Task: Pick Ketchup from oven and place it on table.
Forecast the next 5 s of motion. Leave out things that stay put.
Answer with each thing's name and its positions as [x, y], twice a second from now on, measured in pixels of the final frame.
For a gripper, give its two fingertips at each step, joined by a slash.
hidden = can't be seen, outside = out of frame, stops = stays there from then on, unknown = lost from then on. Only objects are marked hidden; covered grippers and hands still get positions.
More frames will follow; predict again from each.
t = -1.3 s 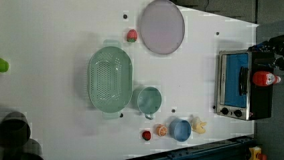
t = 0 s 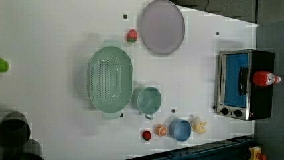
red ketchup bottle: [265, 79] [268, 80] [270, 80] [272, 81] [279, 76] [280, 58] [241, 56] [210, 70] [194, 78] [189, 78] [189, 77]
robot gripper: outside outside outside [271, 74]/[272, 90] outside outside [210, 61]/[223, 74] [203, 70]/[212, 83] [189, 76]/[198, 90] [197, 69]/[209, 84] [240, 54]/[252, 74]

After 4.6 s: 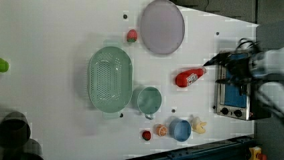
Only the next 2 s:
robot gripper: [203, 66]/[216, 81] [253, 51]/[264, 71] [257, 55]/[268, 76] [255, 58]/[267, 79] [253, 60]/[266, 80]

